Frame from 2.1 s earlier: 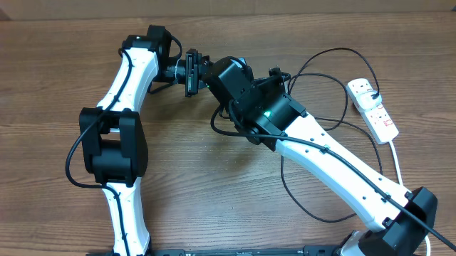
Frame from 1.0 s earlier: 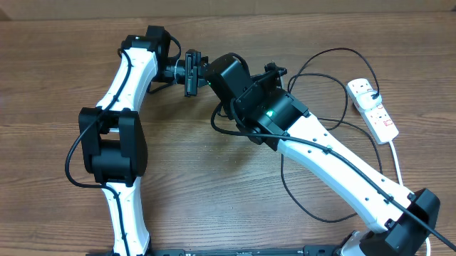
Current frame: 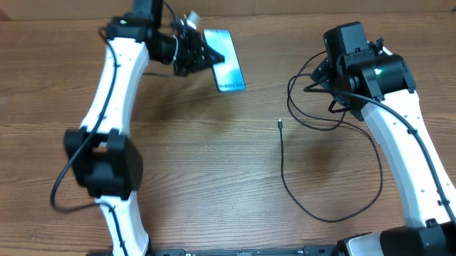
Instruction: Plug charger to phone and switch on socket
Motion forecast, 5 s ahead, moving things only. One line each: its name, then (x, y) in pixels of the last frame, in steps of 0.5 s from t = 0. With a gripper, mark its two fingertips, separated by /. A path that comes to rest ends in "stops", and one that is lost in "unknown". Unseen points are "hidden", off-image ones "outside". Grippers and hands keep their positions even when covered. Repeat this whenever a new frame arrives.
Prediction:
blue-screen Galaxy smartphone: (224, 60) (213, 50) (216, 48) (214, 48) stops
robot's left gripper: (221, 60)/(221, 60) (207, 50)/(207, 49) (215, 49)/(215, 49) (211, 49)/(211, 49) stops
robot's right gripper: (326, 77)/(358, 103) (302, 99)/(334, 116) (295, 111)/(318, 119) (285, 129)/(305, 132) (278, 133)/(298, 133) (278, 130)/(292, 130) (281, 132)/(291, 132) (282, 131)/(288, 132) stops

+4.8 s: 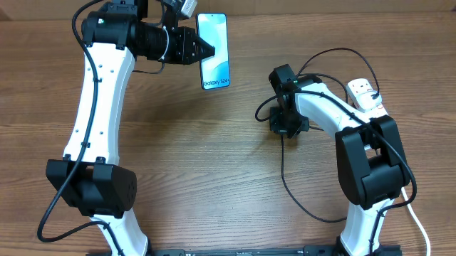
blue-screen Galaxy smartphone: (213, 51) (213, 51) (215, 48) (216, 46) (220, 36) (228, 16) (240, 14) (250, 25) (254, 30) stops
black charging cable connector: hidden hidden hidden hidden hidden hidden (259, 95) (259, 88) (258, 84) stops
robot's left gripper: (211, 52)/(211, 52) (211, 52)/(211, 52) (211, 52)/(212, 52) (211, 52)/(212, 52) (220, 32)/(220, 32) (224, 5)/(224, 5) (234, 11)/(234, 11) (247, 27)/(247, 27) (249, 29)/(249, 29) stops
robot's right gripper: (283, 133)/(288, 133) (283, 133)/(286, 133) (283, 132)/(285, 132) (284, 132)/(284, 132) (282, 114)/(282, 114) (291, 96)/(291, 96) (264, 108)/(264, 108) (263, 101)/(263, 101) (260, 97)/(260, 97) (259, 94)/(259, 94) (260, 93)/(260, 93)

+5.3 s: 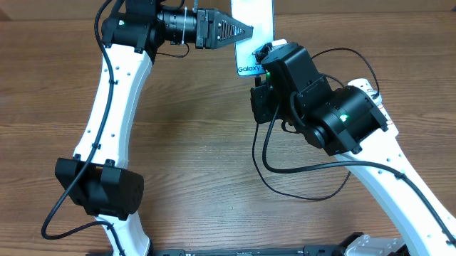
blue-screen Galaxy smartphone: (253, 32) (253, 32) (253, 32) (253, 32) (253, 32) (253, 32) (252, 31) (255, 33) (251, 45) (237, 70) (237, 84)
black charging cable connector: (258, 80) (258, 80) (257, 80) (256, 80) (256, 79) (256, 78) (256, 78) hidden hidden (235, 113) (234, 122)
robot's left gripper: (249, 31)/(249, 31) (249, 31)/(249, 31) (248, 31)/(248, 31) (248, 31)/(248, 31) (248, 31)/(248, 31) (248, 31)/(248, 31) (248, 31)/(248, 31) (249, 33)/(249, 33) (252, 36)/(252, 36) (235, 72)/(235, 72) (240, 91)/(240, 91)
robot's right gripper: (260, 93)/(260, 93) (260, 93)/(260, 93) (260, 93)/(260, 93) (258, 93)/(258, 93) (258, 93)/(258, 93) (259, 90)/(259, 90) (258, 89)/(258, 89) (257, 82)/(257, 82) (253, 81)/(264, 78) (277, 73)/(311, 76) (289, 80)/(324, 85)

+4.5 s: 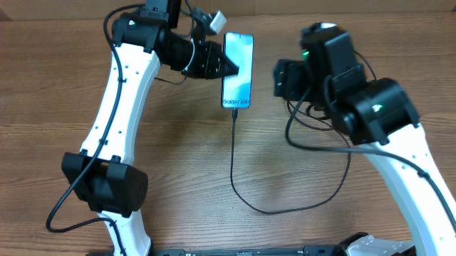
blue-screen Galaxy smartphone: (237, 70) (237, 84) (237, 98) (232, 100) (231, 101) (232, 102) (232, 106) (232, 110) (231, 111) stops
black charging cable connector: (235, 113) (234, 122) (234, 131) (231, 132) (231, 131) (232, 132) (232, 135) (232, 139) (230, 140) stops
robot's left gripper: (235, 72)/(235, 72) (240, 91)/(240, 91) (237, 99)/(237, 99) (230, 100)/(230, 100) (229, 99)/(229, 99) (230, 101)/(231, 101) (232, 104)/(232, 104) (231, 109)/(231, 109) (228, 110)/(232, 108) (222, 110)/(232, 108) (213, 112)/(230, 109)
robot's right gripper: (277, 73)/(311, 76) (289, 80)/(324, 85) (289, 80)/(324, 85) (287, 80)/(322, 85) (284, 79)/(319, 84) (284, 78)/(318, 83) (283, 78)/(318, 82) (283, 77)/(318, 82) (283, 78)/(318, 83) (281, 79)/(316, 84) (282, 82)/(317, 87)

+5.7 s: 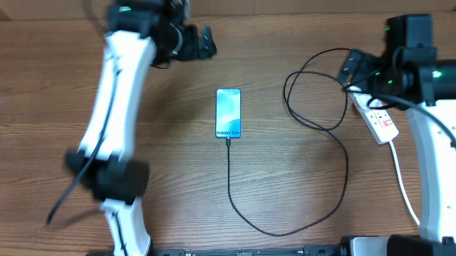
robot's left gripper: (177, 56)/(212, 50) (116, 78)/(167, 72) (141, 126)/(191, 125) (123, 134)/(171, 125) (93, 128)/(134, 109) stops
robot's right gripper: (344, 72)/(383, 90) (383, 69)/(420, 93) (389, 60)/(426, 83) (403, 79)/(439, 99) (406, 89)/(441, 107) (401, 96)/(434, 115) (390, 105)/(421, 123) (393, 99)/(422, 117) (387, 104)/(416, 122) (386, 105)/(415, 123) (384, 106)/(412, 124)

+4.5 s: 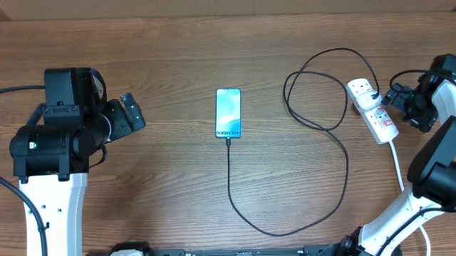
robot's right gripper: (386, 105)/(415, 123) (384, 106)/(412, 124) (384, 107)/(412, 125) (383, 107)/(411, 125) (383, 107)/(410, 126) (382, 108)/(409, 127) (382, 108)/(409, 127) (380, 109)/(407, 128) stops

